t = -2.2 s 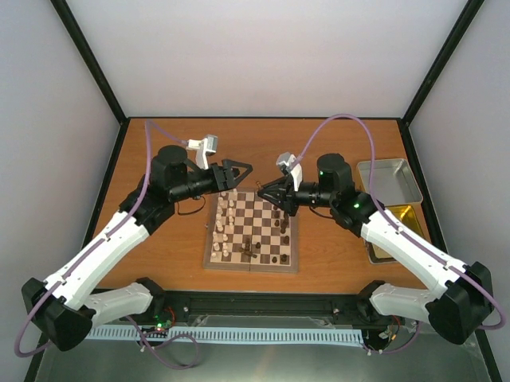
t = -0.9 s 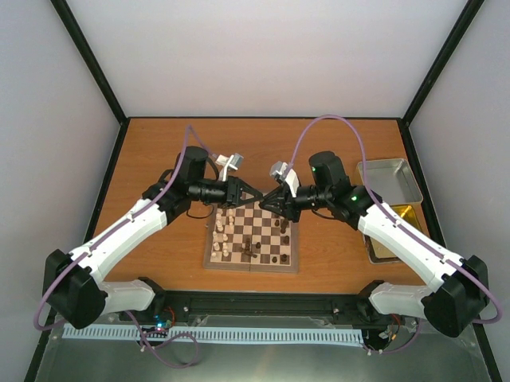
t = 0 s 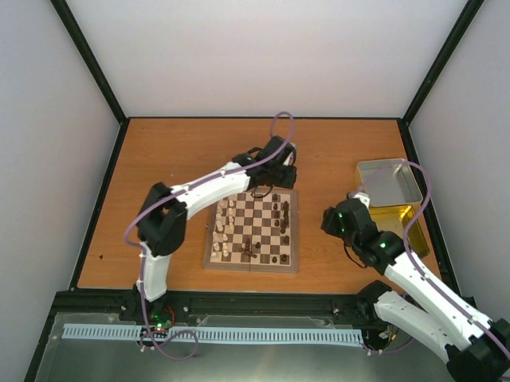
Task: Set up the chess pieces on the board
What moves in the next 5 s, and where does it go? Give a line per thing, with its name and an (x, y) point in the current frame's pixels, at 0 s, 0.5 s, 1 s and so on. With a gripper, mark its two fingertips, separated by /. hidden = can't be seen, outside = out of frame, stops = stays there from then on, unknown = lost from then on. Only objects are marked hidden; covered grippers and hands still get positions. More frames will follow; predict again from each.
robot's left gripper: (288, 177)/(291, 178) (284, 188)/(286, 189) (266, 203)/(269, 203) (274, 222)/(276, 223) (274, 228)/(279, 230) (268, 223)/(279, 227) (253, 236)/(266, 241) (255, 245)/(260, 247) (266, 241)/(268, 243) (274, 241)/(276, 243) (273, 241)/(277, 243)
robot's right gripper: (325, 212)/(344, 218) (338, 212)/(357, 222) (331, 212)/(350, 221) (327, 212)/(346, 221) stops

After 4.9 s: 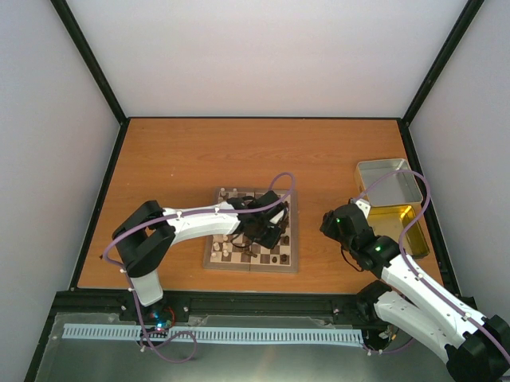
dark rook: (245, 251) (245, 251) (245, 251) (245, 251) (244, 250) (246, 243) (256, 224) (256, 225) (254, 229) (255, 231) (257, 236)
robot's left gripper: (273, 242)/(276, 243) (271, 240)/(278, 243) (250, 227)/(268, 232) (237, 240)/(250, 243) (243, 241)/(249, 242) (248, 234)/(251, 235) (255, 211)/(257, 211) (255, 212)/(258, 212) (255, 215)/(257, 214) (256, 216)/(258, 216) (251, 218)/(253, 218)
robot's right gripper: (326, 215)/(343, 224) (323, 216)/(341, 224) (314, 209)/(332, 215) (310, 208)/(328, 213) (307, 208)/(325, 213) (295, 208)/(312, 210) (273, 222)/(286, 219) (253, 229)/(268, 224) (255, 223)/(266, 220) (256, 224)/(259, 223) (260, 229)/(263, 228)

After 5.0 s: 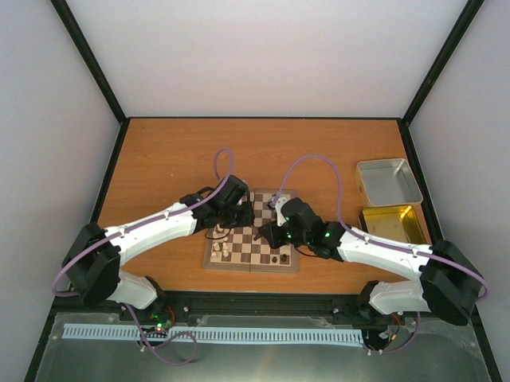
dark rook: (257, 236) (273, 224) (280, 218) (277, 215) (269, 211) (269, 205) (271, 202) (271, 202) (271, 203) (275, 206) (293, 212)
robot's left gripper: (251, 217)/(253, 217) (250, 225)/(253, 226) (258, 229)/(261, 229) (255, 231)/(262, 233) (242, 210)/(260, 210) (251, 207)/(258, 202) (258, 207)/(260, 203) (260, 202)/(260, 201) (258, 201)/(259, 199) (257, 200)/(257, 200) (250, 212)/(252, 212)
robot's right gripper: (259, 230)/(262, 229) (274, 219)/(277, 219) (282, 214)/(285, 213) (283, 212)/(287, 212) (277, 211)/(280, 210) (273, 200)/(275, 199) (275, 197)/(277, 196) (275, 197)/(276, 196) (275, 197)/(276, 197) (277, 200)/(279, 200) (304, 209)/(307, 210)

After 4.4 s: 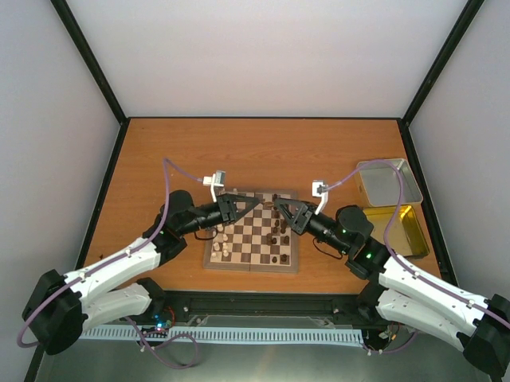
dark pawn: (262, 201) hidden hidden hidden hidden hidden hidden (273, 250) stops
dark rook: (270, 205) (289, 210) (307, 216) (308, 219) (308, 219) (304, 220) hidden hidden hidden hidden hidden
robot's left gripper: (257, 200)/(258, 200) (249, 210)/(251, 210) (269, 239)/(271, 240) (274, 248)/(276, 249) (273, 248)/(276, 250) (272, 242)/(280, 247) (234, 211)/(245, 211) (211, 205)/(222, 203) (210, 207)/(222, 204) (204, 204)/(217, 200) (202, 205)/(215, 202)
robot's right gripper: (276, 200)/(278, 200) (303, 209)/(306, 209) (311, 212)/(315, 213) (312, 214)/(315, 215) (312, 215)/(315, 216) (307, 216)/(310, 217) (279, 214)/(282, 214) (252, 226)/(254, 224) (249, 233)/(259, 226) (249, 232)/(261, 226) (254, 236)/(261, 233)

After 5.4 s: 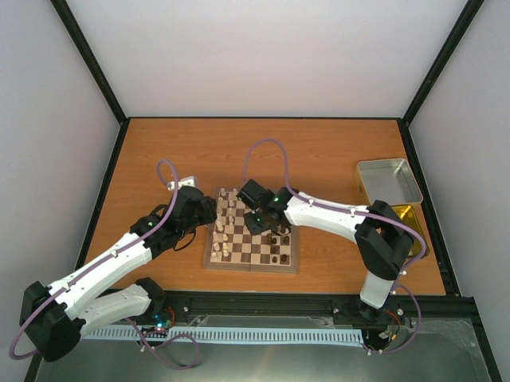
dark knight: (269, 237) (269, 237) (269, 237) (269, 237) (269, 237) hidden hidden hidden hidden (258, 224) (258, 220)
robot's left gripper: (201, 205)/(214, 202) (204, 205)/(219, 202) (208, 205)/(223, 203) (209, 206)/(224, 204) (200, 202)/(215, 199) (196, 204)/(211, 200) (192, 206)/(207, 202) (181, 208)/(197, 202) (180, 208)/(196, 202) (194, 210)/(211, 204) (243, 208)/(257, 208)
robot's right gripper: (255, 225)/(258, 223) (284, 191)/(287, 191) (282, 196)/(287, 195) (281, 195)/(292, 193) (272, 200)/(281, 198) (263, 233)/(267, 232) (263, 243)/(271, 241) (263, 244)/(271, 242) (262, 242)/(266, 241) (258, 227)/(262, 225) (255, 221)/(259, 218)

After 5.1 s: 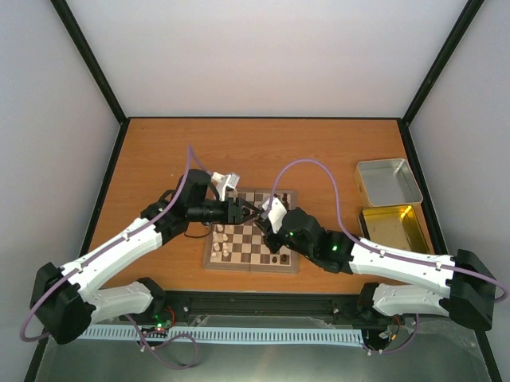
dark knight: (257, 219) (258, 222) (256, 221) (254, 220) (275, 233) hidden hidden hidden hidden (284, 250) (284, 250)
robot's left gripper: (250, 212)/(259, 212) (251, 220)/(257, 218) (254, 219)/(256, 218) (250, 216)/(252, 216) (271, 234)/(273, 235) (287, 243)/(289, 244) (282, 247)/(284, 248) (283, 248)/(285, 250) (284, 247)/(287, 250) (285, 235)/(293, 242) (221, 185)/(249, 193)
robot's right gripper: (256, 221)/(259, 217) (256, 224)/(260, 221) (256, 224)/(259, 221) (256, 227)/(270, 214) (299, 201)/(317, 203) (317, 213)/(333, 220) (318, 216)/(335, 223) (318, 216)/(335, 223) (318, 216)/(335, 223) (318, 217)/(335, 224) (323, 208)/(342, 215)

